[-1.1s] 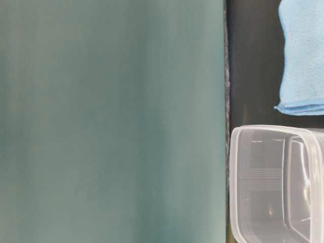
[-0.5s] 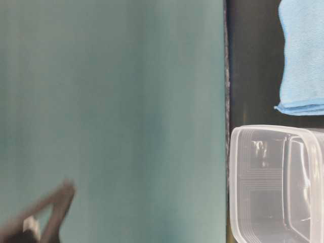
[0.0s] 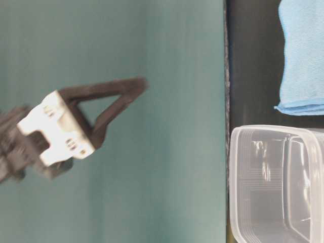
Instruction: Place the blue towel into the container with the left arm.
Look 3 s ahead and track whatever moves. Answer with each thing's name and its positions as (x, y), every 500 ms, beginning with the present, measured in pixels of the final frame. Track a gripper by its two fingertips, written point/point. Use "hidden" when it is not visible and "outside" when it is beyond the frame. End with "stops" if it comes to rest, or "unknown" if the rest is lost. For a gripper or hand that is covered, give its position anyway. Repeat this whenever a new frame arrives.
blue towel: (303, 57) (303, 57) (303, 55) (272, 73) (195, 118) (193, 180) (223, 185)
robot gripper: (144, 79)/(146, 85) (282, 34)/(279, 43) (306, 38)/(307, 50) (282, 65)/(284, 74) (185, 124)/(185, 125) (175, 197)/(172, 194) (206, 207)/(202, 203)

